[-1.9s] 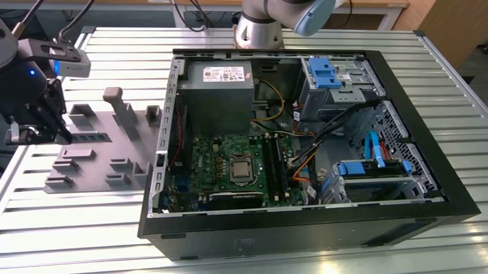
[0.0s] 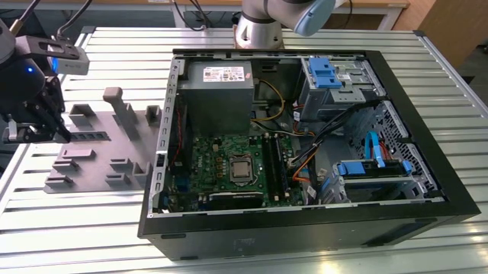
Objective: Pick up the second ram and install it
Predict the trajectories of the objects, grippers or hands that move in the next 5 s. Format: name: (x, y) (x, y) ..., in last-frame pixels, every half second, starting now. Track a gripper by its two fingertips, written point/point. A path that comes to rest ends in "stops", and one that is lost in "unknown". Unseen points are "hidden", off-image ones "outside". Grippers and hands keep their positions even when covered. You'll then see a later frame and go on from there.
RAM stick: (66, 137) (66, 137) (65, 137) (65, 136) (64, 135) (63, 133) (62, 132) (61, 131) (57, 127) (53, 121) (48, 115)
gripper: (64, 140)/(64, 142) (64, 140)/(63, 142) (64, 139)/(63, 141) (63, 139)/(63, 141) (63, 138)/(62, 140) (62, 137)/(61, 139) (61, 136)/(60, 138) (59, 134)/(58, 136) (57, 132)/(56, 134) (53, 128)/(52, 130) (48, 122)/(47, 124)

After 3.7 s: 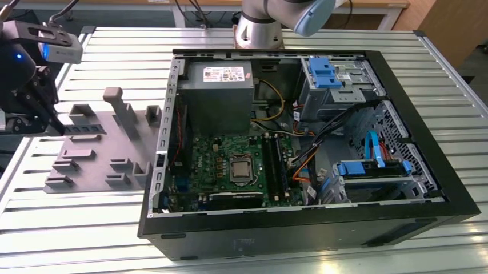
RAM stick: (60, 130) (56, 124) (51, 119) (46, 113) (42, 107) (38, 102) (33, 98) (29, 93) (31, 92) (35, 92) (38, 92)
gripper: (58, 134)/(57, 136) (56, 131)/(55, 133) (51, 126)/(50, 128) (45, 119)/(44, 121) (37, 111)/(36, 113) (30, 103)/(29, 106) (24, 97)/(22, 99) (23, 96)/(22, 98) (23, 96)/(22, 98) (27, 96)/(26, 98) (32, 96)/(31, 98)

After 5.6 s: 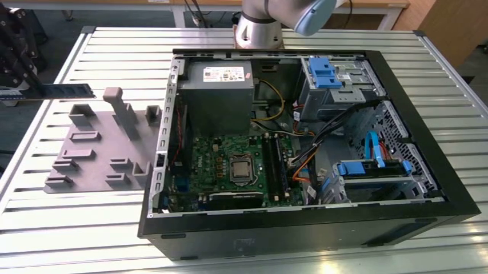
RAM stick: (43, 92) (45, 92) (48, 92) (51, 91) (54, 91) (57, 91) (60, 91) (63, 91) (66, 91) (69, 91) (73, 91)
gripper: (37, 96)/(36, 98) (41, 96)/(40, 98) (44, 96)/(42, 98) (47, 96)/(46, 98) (50, 95)/(49, 98) (53, 95)/(52, 98) (55, 95)/(54, 98) (58, 95)/(57, 98) (60, 95)/(59, 97) (65, 95)/(64, 97) (69, 95)/(68, 97)

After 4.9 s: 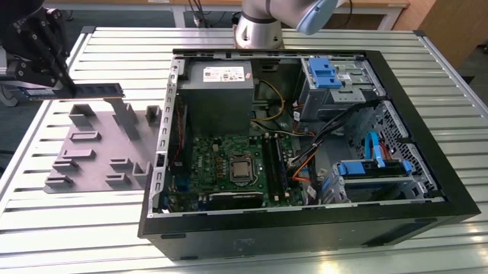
RAM stick: (72, 91) (76, 91) (80, 91) (83, 91) (87, 91) (90, 91) (93, 91) (96, 91) (99, 91) (102, 91) (105, 91)
gripper: (68, 95)/(67, 97) (72, 95)/(71, 97) (76, 95)/(75, 97) (79, 95)/(78, 97) (82, 95)/(81, 97) (85, 95)/(85, 97) (89, 95)/(88, 97) (92, 95)/(91, 97) (95, 95)/(94, 97) (98, 95)/(97, 97) (101, 94)/(100, 97)

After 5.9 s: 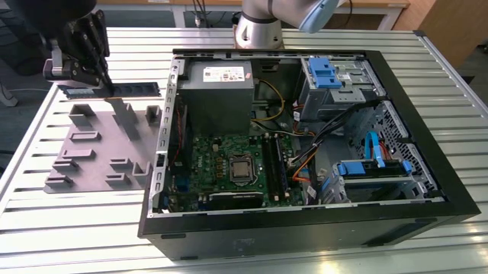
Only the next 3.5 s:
RAM stick: (110, 91) (113, 91) (116, 90) (120, 90) (124, 90) (128, 90) (132, 90) (136, 90)
gripper: (106, 94)/(105, 97) (109, 94)/(108, 96) (111, 94)/(111, 96) (114, 94)/(113, 96) (119, 94)/(118, 96) (124, 94)/(123, 96) (128, 94)/(128, 96) (132, 94)/(131, 96)

